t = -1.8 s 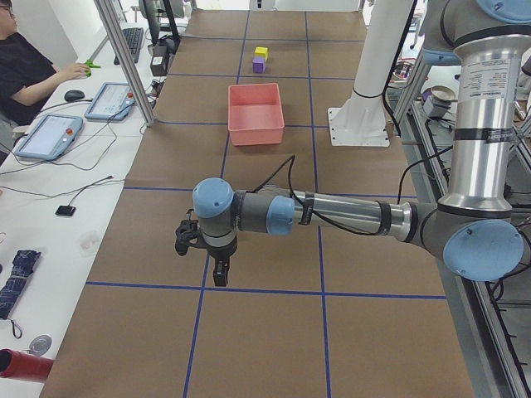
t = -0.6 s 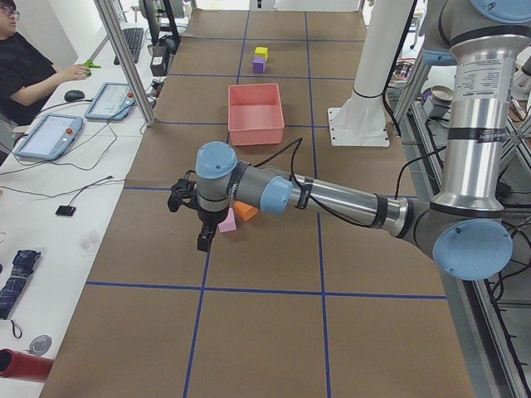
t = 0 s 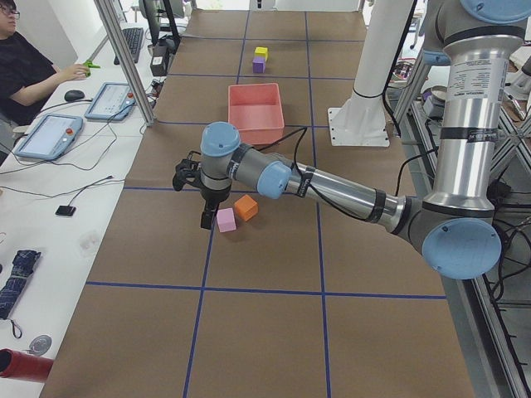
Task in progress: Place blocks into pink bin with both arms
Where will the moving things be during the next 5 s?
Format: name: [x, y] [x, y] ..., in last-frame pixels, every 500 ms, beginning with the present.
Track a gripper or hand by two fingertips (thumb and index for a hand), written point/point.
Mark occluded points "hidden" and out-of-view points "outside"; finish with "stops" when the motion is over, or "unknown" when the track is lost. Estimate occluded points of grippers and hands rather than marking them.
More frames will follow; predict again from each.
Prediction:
orange block: [246, 208] [246, 208] [246, 208] [246, 208] [246, 206] [247, 202] [248, 197] [247, 182] [246, 163] [239, 132] [236, 109]
robot's left gripper: [220, 212]/[221, 188] [241, 196]/[233, 177] [247, 202]/[237, 185] [249, 207]/[240, 191] [251, 213]/[242, 197] [251, 214]/[242, 199] [250, 203]/[245, 192] [254, 184]/[250, 173] [249, 169]/[245, 159] [242, 141]/[238, 131] [240, 109]/[234, 99]
robot's right gripper: [261, 7]/[261, 1] [261, 7]/[261, 2] [261, 7]/[261, 1] [261, 7]/[261, 1] [261, 7]/[261, 1] [261, 7]/[261, 1] [261, 6]/[260, 0] [260, 4]/outside [256, 5]/outside [254, 20]/[256, 16] [257, 38]/[260, 32]

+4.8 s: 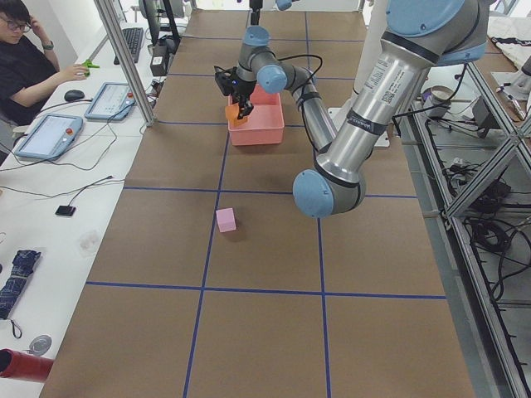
orange block: [236, 114] [237, 103] [239, 91] [240, 87] [241, 89] [243, 98] [245, 108] [247, 119] [258, 115] hidden hidden
yellow block: hidden hidden hidden hidden hidden hidden hidden hidden [245, 31] [243, 39] [242, 51]
robot's left gripper: [240, 121]/[235, 112] [241, 97]/[235, 88] [244, 88]/[238, 80] [245, 90]/[238, 82] [245, 92]/[239, 84] [246, 93]/[240, 85] [247, 94]/[241, 86] [249, 95]/[241, 83] [252, 99]/[244, 84] [244, 130]/[243, 113] [226, 170]/[229, 152]
robot's right gripper: [255, 32]/[258, 27] [260, 43]/[262, 37] [262, 51]/[264, 44] [263, 53]/[264, 46] [264, 55]/[265, 47] [263, 57]/[265, 49] [262, 57]/[263, 51] [256, 50]/[257, 45] [247, 34]/[249, 33] [240, 34]/[243, 34] [241, 56]/[243, 54]

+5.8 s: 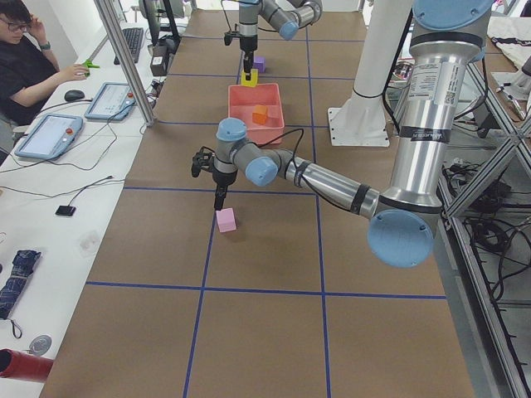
pink block: [226, 220] [226, 220] [226, 220] [226, 220] [225, 218] [222, 199] [219, 180] [228, 135] [238, 104] [244, 103] [250, 102]
yellow block: [249, 78] [249, 79] [250, 81] [248, 85] [239, 99] [239, 103] [240, 106] stops
hand on the left: [27, 29]/[23, 21] [28, 29]/[23, 20] [28, 28]/[23, 20] [28, 28]/[23, 20] [28, 28]/[23, 20] [29, 29]/[24, 20] [30, 29]/[25, 21] [30, 28]/[25, 20] [31, 27]/[26, 18] [32, 25]/[28, 15] [34, 23]/[30, 12]
robot's left gripper: [218, 210]/[223, 191] [214, 224]/[217, 204] [217, 225]/[218, 206] [221, 226]/[222, 207] [223, 228]/[224, 211] [222, 220]/[222, 208] [217, 192]/[216, 180] [221, 137]/[217, 127] [245, 103]/[239, 94] [251, 105]/[246, 97] [252, 106]/[247, 98]
robot's right gripper: [249, 81]/[251, 76] [250, 84]/[251, 79] [250, 85]/[252, 80] [250, 86]/[252, 80] [250, 85]/[252, 77] [245, 76]/[247, 69] [239, 57]/[240, 49] [245, 44]/[246, 36] [249, 43]/[251, 36] [254, 52]/[255, 44] [259, 60]/[260, 51]

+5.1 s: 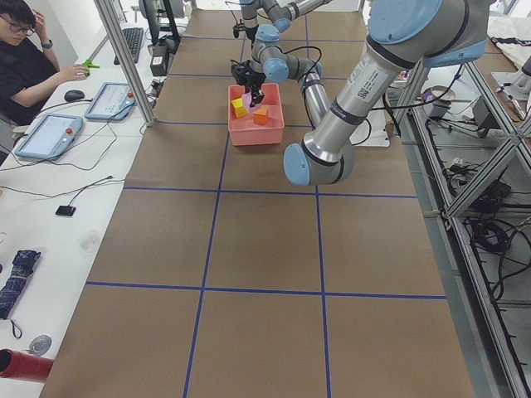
pink block: [251, 102] [245, 120] [244, 122] [244, 122] [244, 122] hidden hidden hidden hidden hidden [244, 122]
purple block: hidden hidden hidden hidden [237, 36] hidden hidden hidden hidden hidden [261, 129]
robot's left gripper: [252, 107]/[247, 98] [254, 108]/[246, 93] [253, 108]/[245, 94] [253, 108]/[245, 93] [251, 115]/[246, 99] [243, 141]/[242, 125] [238, 156]/[238, 140] [238, 162]/[239, 146] [238, 165]/[239, 149] [239, 181]/[241, 164] [218, 201]/[224, 182]
robot's right gripper: [259, 60]/[260, 51] [261, 63]/[262, 54] [262, 66]/[263, 57] [255, 59]/[256, 53] [241, 38]/[243, 34] [239, 41]/[242, 38] [254, 72]/[257, 68] [262, 94]/[264, 89] [263, 99]/[266, 92] [256, 86]/[260, 79] [242, 43]/[243, 35]

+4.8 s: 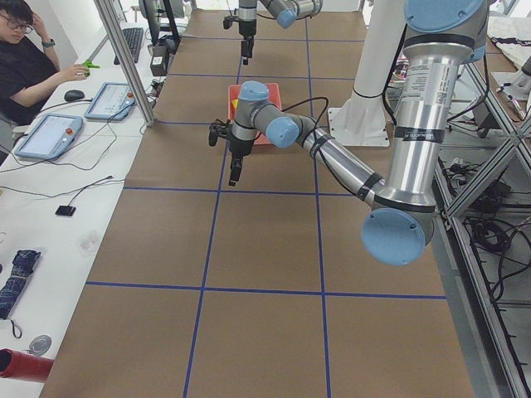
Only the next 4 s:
hand on the left: [32, 23]/[27, 15] [31, 23]/[26, 15] [31, 25]/[26, 17] [30, 27]/[25, 18] [27, 25]/[22, 17] [24, 25]/[19, 17] [20, 27]/[16, 19] [17, 30]/[13, 21] [15, 32]/[11, 22]
robot's left gripper: [230, 186]/[232, 169] [204, 236]/[214, 213] [211, 285]/[225, 257] [225, 298]/[235, 270] stops
robot's right gripper: [246, 61]/[249, 55] [244, 25]/[243, 17] [253, 12]/[253, 4] [259, 9]/[259, 1] stops

